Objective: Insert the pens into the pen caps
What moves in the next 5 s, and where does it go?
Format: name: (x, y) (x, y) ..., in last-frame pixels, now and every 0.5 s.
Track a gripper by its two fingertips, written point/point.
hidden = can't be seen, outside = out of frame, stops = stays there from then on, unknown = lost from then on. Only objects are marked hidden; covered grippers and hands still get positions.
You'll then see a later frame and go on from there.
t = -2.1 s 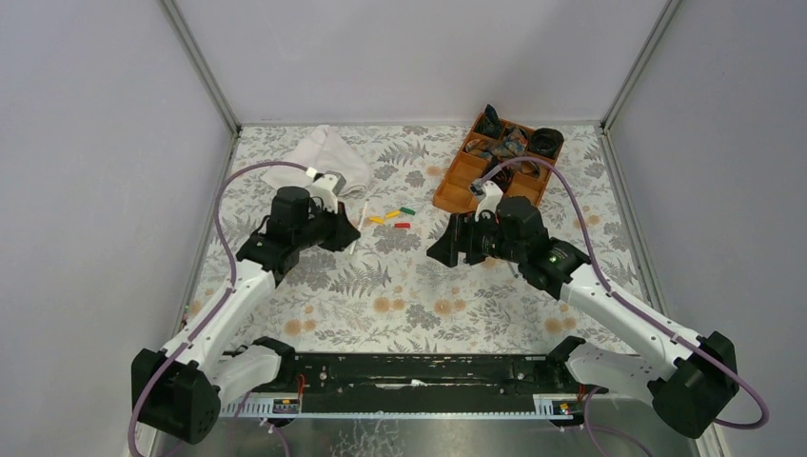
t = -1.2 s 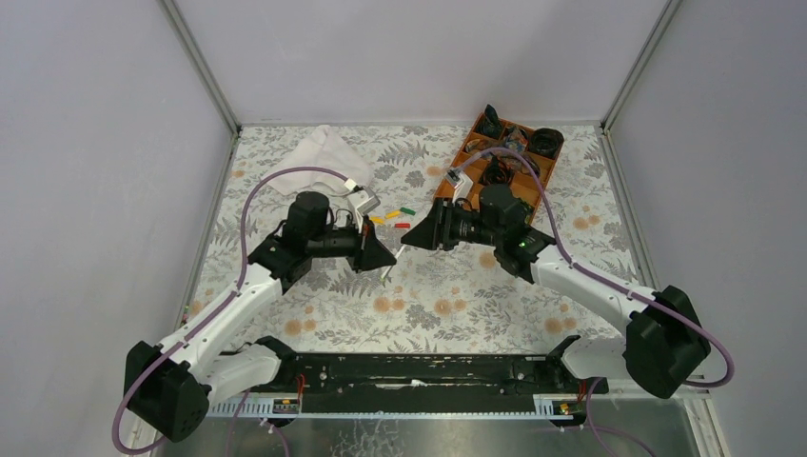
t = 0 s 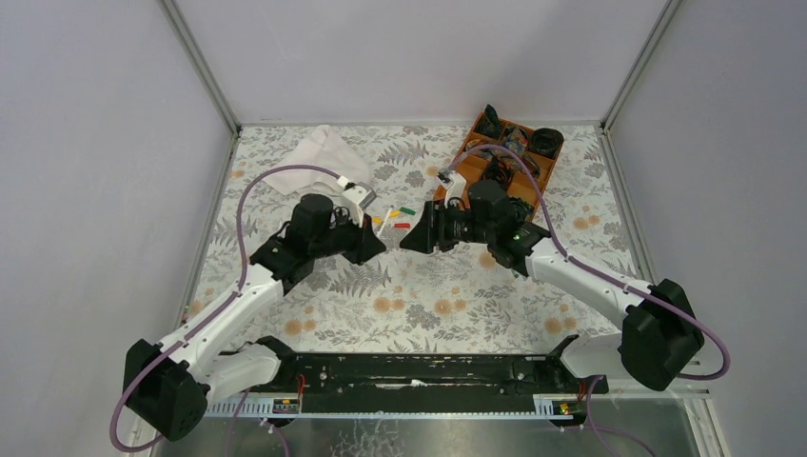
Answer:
white pen with red tip: (381, 228) (330, 206) stops
red pen cap: (402, 226) (402, 226) (402, 226) hidden (403, 234) (406, 251) hidden (427, 284) (422, 277) stops
robot's left gripper: (384, 244)/(385, 245) (335, 221)/(337, 221) stops
robot's right gripper: (401, 243)/(413, 239) (413, 242)/(426, 235) (404, 234)/(416, 223) (400, 229)/(411, 218) (404, 231)/(406, 229) (417, 269)/(419, 266) (432, 292)/(439, 282) (437, 286)/(449, 275) (430, 272)/(444, 262) (419, 264)/(435, 255) (415, 269)/(428, 262)

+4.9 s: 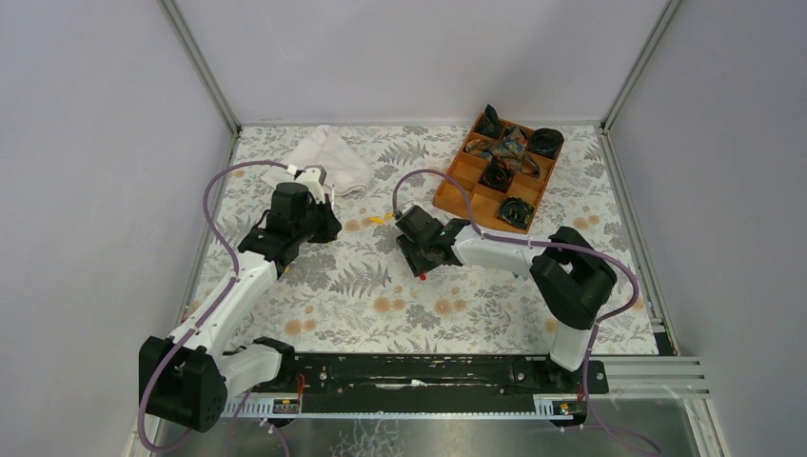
white pen with red tip: (333, 208) (333, 208) (336, 208) (358, 211) (377, 226) stops
red pen cap: (422, 274) (422, 274) (422, 274) hidden (402, 194) (394, 190) (391, 191) (391, 194) (389, 196) (389, 200) (390, 208)
robot's left gripper: (337, 224)/(339, 224) (337, 224)/(339, 224) (338, 225)/(340, 225) (369, 230)/(371, 230) (386, 245)/(387, 246) stops
robot's right gripper: (415, 268)/(429, 261) (416, 273)/(423, 268) (420, 269)/(420, 269) (408, 233)/(408, 233) (405, 191)/(405, 191) (395, 183)/(395, 183) (393, 187)/(393, 187) (393, 189)/(393, 189) (392, 192)/(392, 192) (390, 197)/(390, 197) (391, 205)/(391, 205)

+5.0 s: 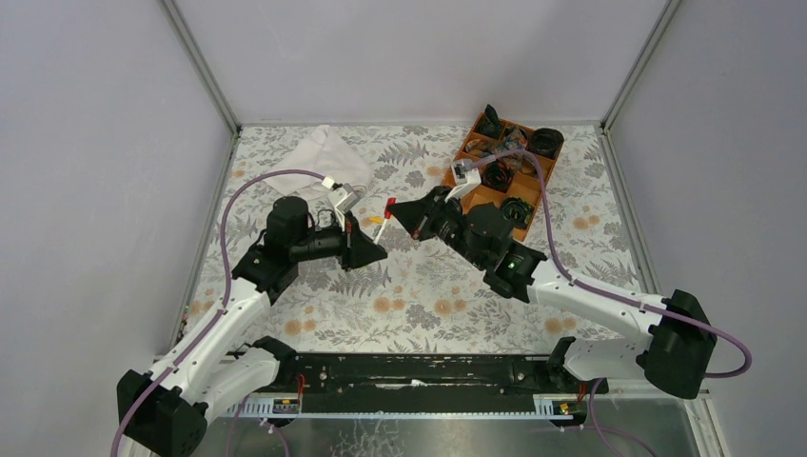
white pen with red tip: (380, 232) (380, 235) (377, 231) (377, 231) (377, 233) (377, 237) (376, 249) (392, 256) (419, 259) (489, 249) (501, 253)
red pen cap: (390, 208) (388, 216) (386, 210) (386, 210) (385, 213) (385, 218) (385, 229) (396, 234) (411, 236) hidden (492, 236)
robot's left gripper: (387, 250)/(388, 252) (387, 252)/(388, 253) (386, 248)/(387, 249) (387, 247)/(388, 249) (387, 249)/(388, 251) (388, 250)/(389, 251) (387, 262)/(387, 263) (383, 270)/(384, 271) (358, 227)/(383, 241) (307, 219)/(334, 216) (294, 224)/(318, 219)
robot's right gripper: (391, 206)/(391, 206) (389, 215)/(391, 215) (399, 220)/(420, 211) (387, 207)/(399, 198) (383, 206)/(387, 203) (382, 208)/(384, 207) (383, 223)/(384, 222) (374, 231)/(375, 230) (421, 217)/(424, 216) (485, 226)/(488, 225) (486, 231)/(492, 228)

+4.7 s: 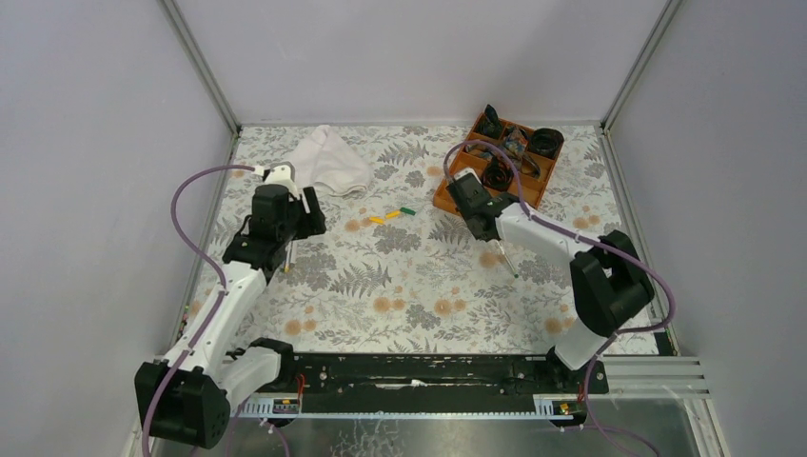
white pen: hidden (277, 246) (277, 246) (276, 246) (273, 245) (270, 245) hidden (393, 232) (394, 238) (393, 243) (383, 226)
robot's left gripper: (295, 219)/(321, 215) (288, 228)/(307, 224) (273, 243)/(281, 240) (268, 251)/(274, 248) (270, 251)/(276, 248) (264, 250)/(265, 249) (297, 210)/(298, 210) (380, 235)/(381, 236) (393, 247)/(394, 248) (392, 246)/(398, 253) (392, 247)/(393, 248)
robot's right gripper: (490, 228)/(492, 226) (478, 231)/(494, 224) (456, 235)/(476, 229) (454, 245)/(471, 240) (450, 245)/(466, 240) (450, 248)/(465, 243) (444, 248)/(465, 242) (420, 225)/(437, 221) (404, 214)/(413, 211) (398, 220)/(398, 220) (394, 221)/(399, 220)

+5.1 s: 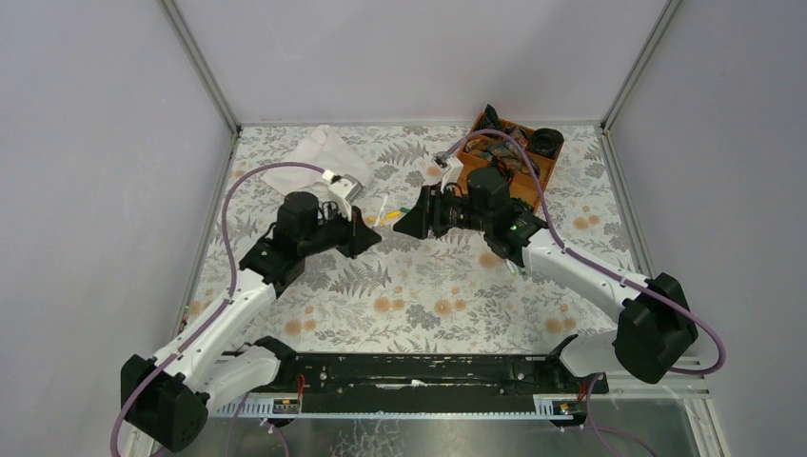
white pen: (378, 217) (301, 197) (300, 188) stops
yellow pen cap: (376, 220) (376, 220) hidden hidden hidden hidden hidden hidden hidden hidden (436, 255)
robot's left gripper: (379, 234)/(380, 235) (316, 209)/(318, 209) (308, 206)/(310, 206) stops
robot's right gripper: (395, 226)/(406, 221) (396, 224)/(407, 218) (375, 223)/(385, 215) (370, 223)/(381, 213) (374, 221)/(376, 219) (411, 249)/(413, 248) (433, 264)/(439, 262) (440, 275)/(456, 268) (447, 268)/(465, 261) (445, 251)/(462, 245) (435, 245)/(452, 239)

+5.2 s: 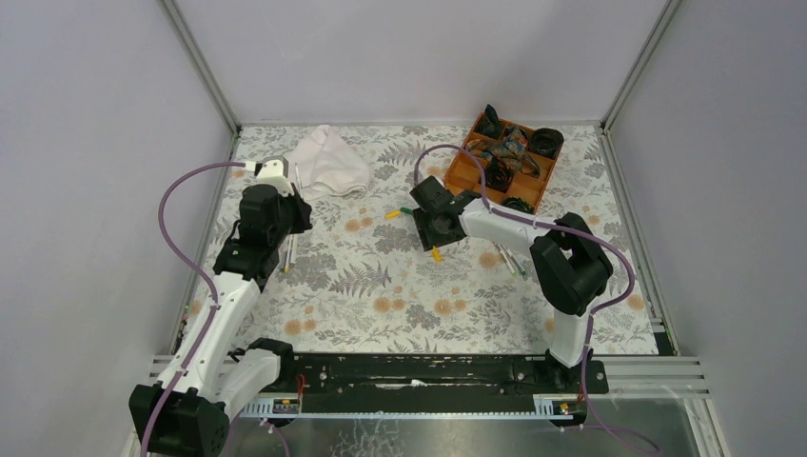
white pen: (300, 188) (300, 188) (300, 188) (306, 190) (342, 203) (375, 214) (377, 213) (377, 213) (377, 214) (376, 216) (376, 221)
yellow pen cap: (436, 255) (436, 255) (436, 255) (434, 250) (424, 225) (413, 200) (392, 176) (386, 168) (382, 173) (381, 180) (382, 191)
robot's left gripper: (306, 206)/(308, 206) (306, 206)/(308, 206) (306, 206)/(308, 206) (306, 206)/(308, 206) (339, 210)/(340, 210) (384, 229)/(385, 229) stops
robot's right gripper: (429, 246)/(446, 241) (430, 253)/(441, 248) (435, 254)/(439, 252) (432, 251)/(436, 248) (435, 240)/(435, 240) (410, 188)/(410, 188) (394, 170)/(394, 170) (388, 164)/(388, 164) (385, 167)/(385, 167) (383, 175)/(383, 175) (385, 188)/(385, 188)

